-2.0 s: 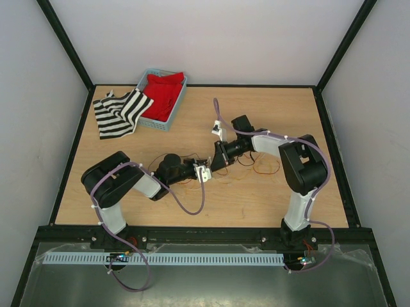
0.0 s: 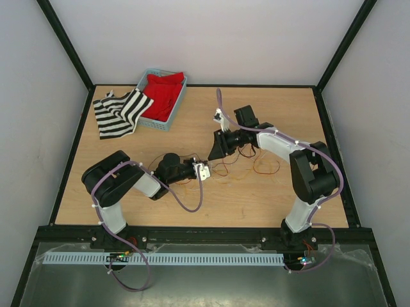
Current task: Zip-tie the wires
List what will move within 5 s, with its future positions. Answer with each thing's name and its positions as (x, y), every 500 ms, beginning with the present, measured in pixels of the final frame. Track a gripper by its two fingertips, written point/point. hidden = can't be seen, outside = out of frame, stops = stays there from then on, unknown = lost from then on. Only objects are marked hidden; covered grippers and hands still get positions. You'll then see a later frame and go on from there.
bundle of thin coloured wires: (227, 165) (227, 165) (227, 165) (227, 165) (227, 165) (231, 165) (237, 165) stops
white zip tie: (209, 164) (209, 163) (207, 167) (205, 174) (203, 178) (203, 175) (203, 170) (200, 168) stops
robot's right gripper: (208, 159)/(211, 157) (208, 159)/(208, 159) (204, 145)/(204, 145) (204, 138)/(204, 138) (218, 132)/(222, 130) (227, 135)/(246, 125) (217, 170)/(231, 151) (210, 186)/(212, 169) (202, 185)/(200, 171) (199, 181)/(197, 170) (200, 179)/(196, 169)

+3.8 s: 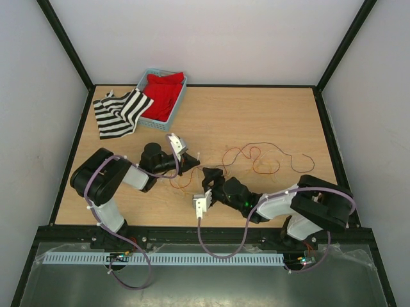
robot's right gripper: (203, 184)/(202, 169) (201, 183)/(199, 171) (200, 180)/(197, 170) (195, 179)/(193, 169) (193, 178)/(192, 171) (191, 177)/(191, 174) (195, 179)/(194, 169) (194, 180)/(193, 173) (192, 178)/(191, 171) (189, 180)/(187, 173) (186, 181)/(184, 176)

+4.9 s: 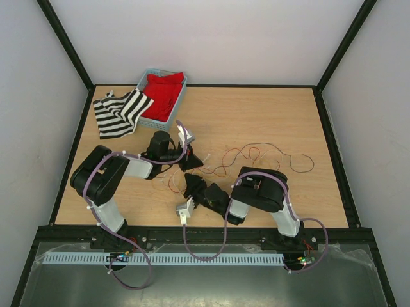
robot's left gripper: (203, 163)/(203, 163) (203, 164)/(203, 164) (203, 164)/(203, 164) (204, 165)/(204, 165) (205, 163)/(205, 163) (205, 161)/(205, 161) (206, 161)/(206, 161) (206, 161)/(206, 161) (207, 160)/(207, 160) (208, 158)/(208, 158) (208, 154)/(208, 155)
robot's right gripper: (186, 180)/(184, 175) (185, 180)/(185, 180) (188, 181)/(188, 181) (189, 175)/(189, 175) (193, 176)/(193, 176) (201, 174)/(201, 174) stops

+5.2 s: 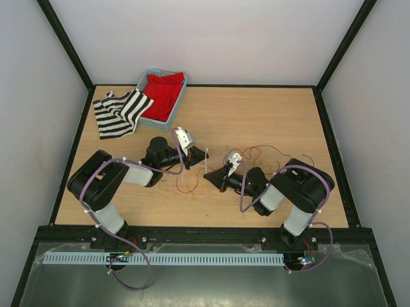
robot's right gripper: (204, 176)/(204, 176) (203, 175)/(203, 175) (203, 175)/(203, 175) (201, 175)/(201, 175) (200, 173)/(200, 173) (201, 168)/(201, 168) (200, 159)/(200, 158) (201, 159)/(202, 158) (202, 158)/(202, 158) (203, 155)/(209, 150) (214, 164)/(221, 154)

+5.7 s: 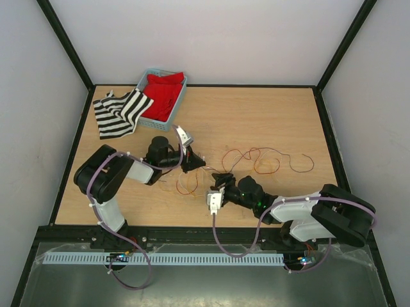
robot's right gripper: (210, 187)/(211, 175) (210, 198)/(208, 188) (202, 199)/(199, 189) (198, 197)/(194, 188) (202, 191)/(199, 181) (205, 187)/(202, 178) (203, 183)/(200, 175) (199, 187)/(197, 180) (197, 188)/(196, 184) (196, 188)/(196, 188) (194, 181)/(194, 181)

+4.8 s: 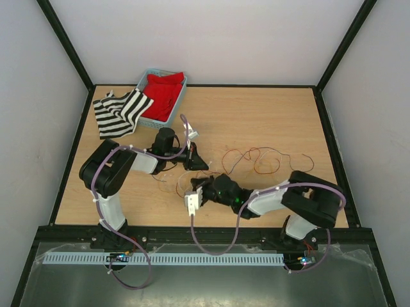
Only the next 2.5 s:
robot's right gripper: (191, 180)/(191, 180) (198, 185)/(198, 185) (206, 183)/(206, 183) (207, 181)/(207, 181) stops

